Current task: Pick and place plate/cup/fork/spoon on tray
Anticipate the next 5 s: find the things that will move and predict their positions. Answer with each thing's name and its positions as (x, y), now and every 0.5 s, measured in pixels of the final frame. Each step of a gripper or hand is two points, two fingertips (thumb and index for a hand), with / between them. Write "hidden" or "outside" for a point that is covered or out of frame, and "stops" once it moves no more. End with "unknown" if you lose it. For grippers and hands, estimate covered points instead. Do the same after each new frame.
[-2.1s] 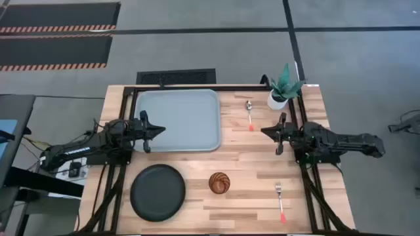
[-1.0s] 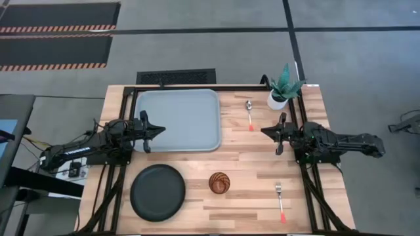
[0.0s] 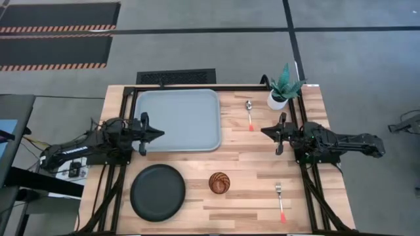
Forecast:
black round plate: (157, 193) (157, 193) (157, 193) (157, 193) (157, 193) (157, 193) (157, 193) (158, 189) (163, 173) (167, 157) (171, 140)
robot's left gripper: (165, 133)/(165, 133) (165, 140)/(165, 140) (170, 151)/(170, 151) (172, 180)/(172, 180) (164, 213)/(164, 213) (165, 217)/(165, 223) (165, 215)/(165, 221) (164, 217)/(164, 219) (176, 208)/(176, 208) (177, 172)/(177, 172) (184, 146)/(184, 146)

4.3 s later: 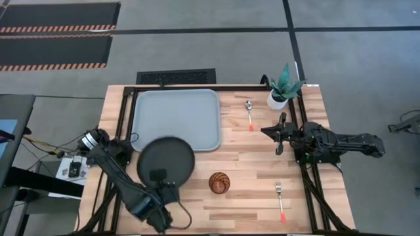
black round plate: (166, 163) (169, 147) (173, 130) (175, 118) stops
robot's left gripper: (171, 188)/(171, 188) (184, 155)/(184, 155) (184, 136)/(184, 136) (185, 134)/(185, 134) (184, 137)/(185, 138) (186, 136)/(186, 138) (202, 140)/(203, 142) (207, 145)/(207, 145) (200, 139)/(200, 140) (200, 159)/(200, 159) (211, 178)/(210, 180)
robot's right gripper: (261, 131)/(261, 129) (261, 131)/(261, 129) (261, 131)/(261, 129) (261, 131)/(261, 129) (261, 131)/(261, 129) (261, 131)/(261, 129) (261, 131)/(261, 129) (262, 128)/(262, 126) (265, 121)/(265, 121) (252, 125)/(252, 124) (248, 128)/(248, 128)

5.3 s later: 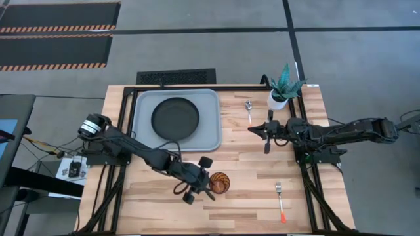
amber cup: (219, 183) (219, 183) (219, 183) (217, 180) (214, 176) hidden hidden (148, 93) (149, 96) stops
robot's left gripper: (214, 184)/(212, 189) (211, 184)/(209, 189) (213, 184)/(210, 189) (212, 185)/(209, 189) (208, 171)/(207, 172) (172, 114)/(172, 114) (152, 91)/(152, 91) (153, 92)/(153, 92) (155, 95)/(155, 95) stops

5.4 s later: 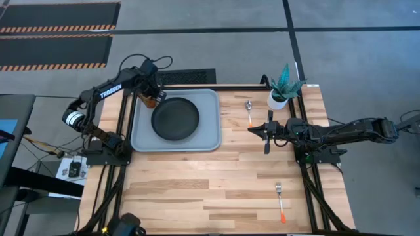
black round plate: (175, 119) (175, 119) (175, 119) (175, 119) (175, 119) (175, 119) (177, 121) (182, 126) (185, 134) (198, 141) (200, 143)
amber cup: (148, 97) (148, 97) (148, 97) (148, 97) (148, 97) (148, 97) (150, 98) (156, 100) (158, 108) (169, 115) (173, 116)
gray tray: (177, 120) (177, 120) (177, 120) (177, 120) (177, 120) (177, 120) (178, 122) (183, 128) (186, 135) (199, 142) (201, 145)
human hand on the left: outside outside outside (390, 108)/(387, 106) (367, 102)/(365, 101) (330, 94)/(327, 93) outside (315, 72)/(311, 71) (287, 52)/(278, 52) (266, 27)/(251, 11) (309, 39)/(287, 56)
human hand on the right: outside outside outside outside outside (383, 127)/(371, 119) (387, 102)/(374, 95) (399, 80)/(389, 75) (400, 66)/(391, 60) (369, 45)/(356, 45) (358, 37)/(342, 38)
robot's left gripper: (153, 95)/(156, 97) (154, 90)/(156, 92) (170, 112)/(170, 112) (172, 120)/(172, 120) stops
robot's right gripper: (248, 129)/(248, 129) (248, 129)/(248, 129) (244, 134)/(244, 134) (226, 145)/(226, 139) (216, 150)/(215, 142) (215, 149)/(213, 143) (215, 150)/(214, 148) (219, 162)/(218, 160) (228, 170)/(227, 168) (240, 176)/(238, 174) (242, 180)/(240, 178)

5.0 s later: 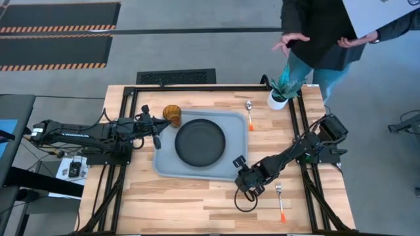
black round plate: (200, 143) (201, 144) (201, 144) (201, 144) (203, 145) (203, 146) (204, 147) (206, 149) (206, 150) (206, 152) (208, 155)
amber cup: (173, 116) (173, 117) (173, 117) (173, 117) (174, 119) (174, 121) (174, 122) (177, 123) (177, 123) (176, 126) (178, 130)
gray tray: (201, 145) (202, 146) (202, 146) (202, 146) (204, 147) (205, 148) (205, 149) (207, 151) (207, 151) (208, 153) (210, 157)
human hand on the left: (309, 39)/(287, 56) (301, 47)/(286, 55) (316, 49)/(309, 50) (318, 31)/(315, 32) outside outside outside outside outside outside outside
human hand on the right: (358, 37)/(342, 38) (363, 45)/(348, 43) (367, 52)/(354, 47) (348, 18)/(335, 18) (318, 1)/(311, 2) outside outside outside outside outside outside
robot's left gripper: (172, 121)/(172, 121) (173, 132)/(173, 132) (171, 160)/(171, 160) (168, 174)/(168, 174) (168, 178)/(168, 178) (170, 178)/(170, 178) (170, 183)/(170, 183) (173, 186)/(173, 186) (170, 181)/(170, 181) (171, 183)/(171, 183) (173, 186)/(173, 186)
robot's right gripper: (242, 180)/(240, 178) (243, 182)/(240, 177) (243, 176)/(242, 175) (242, 167)/(242, 166) (242, 166)/(242, 166) (244, 171)/(244, 171) (243, 181)/(243, 180) (247, 183)/(247, 183) (245, 183)/(245, 183) (245, 184)/(245, 184) (250, 189)/(250, 189)

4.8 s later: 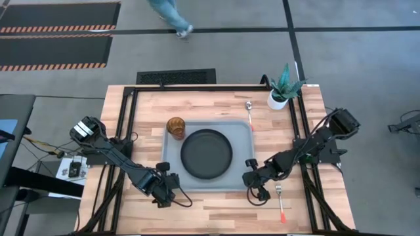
fork with orange handle: (281, 203) (281, 203) (281, 203) (281, 203) (281, 203) (281, 203) (281, 203) hidden (266, 172) (251, 153) (252, 155)
robot's left gripper: (173, 185)/(173, 185) (174, 187)/(174, 187) (180, 193)/(180, 193) (181, 181)/(181, 181) (178, 172)/(178, 172) stops
robot's right gripper: (247, 187)/(247, 187) (251, 190)/(251, 190) (250, 188)/(250, 188) (260, 194)/(260, 194) (282, 202)/(284, 200) (280, 199)/(285, 196) (280, 200)/(282, 199) (279, 196)/(280, 196) (263, 172)/(263, 172) (248, 151)/(249, 151) (249, 154)/(249, 154)

